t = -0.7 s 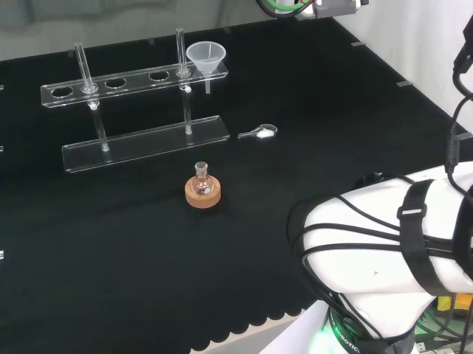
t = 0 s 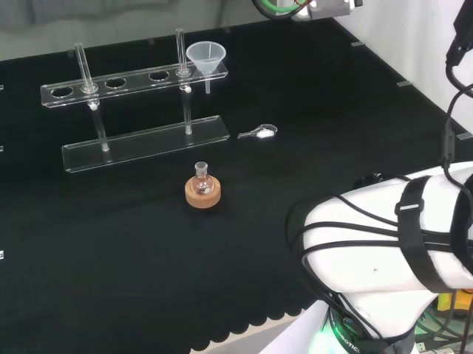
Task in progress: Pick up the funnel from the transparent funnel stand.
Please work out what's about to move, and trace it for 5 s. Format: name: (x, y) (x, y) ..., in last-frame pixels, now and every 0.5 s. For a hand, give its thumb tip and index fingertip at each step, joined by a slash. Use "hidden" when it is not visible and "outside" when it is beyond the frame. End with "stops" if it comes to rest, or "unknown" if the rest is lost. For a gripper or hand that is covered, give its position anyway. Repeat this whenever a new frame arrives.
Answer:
five-fingered robot hand: outside outside outside (233, 6)/(253, 1) (225, 20)/(243, 6) (216, 34)/(234, 12) (206, 48)/(224, 18) (195, 59)/(213, 27) (192, 64)/(207, 32) (197, 66)/(206, 35) (203, 66)/(207, 39)

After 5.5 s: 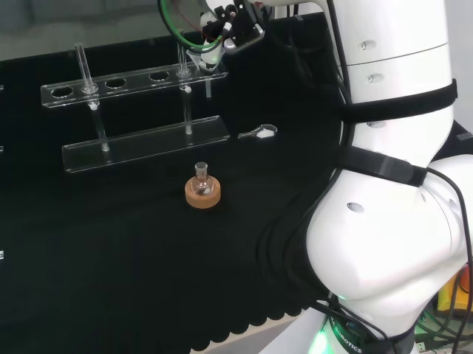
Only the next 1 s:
translucent plastic funnel: (206, 61) (208, 50) (209, 35)
five-fingered robot hand: (209, 67)/(208, 43) (210, 56)/(209, 32) (212, 43)/(210, 17)

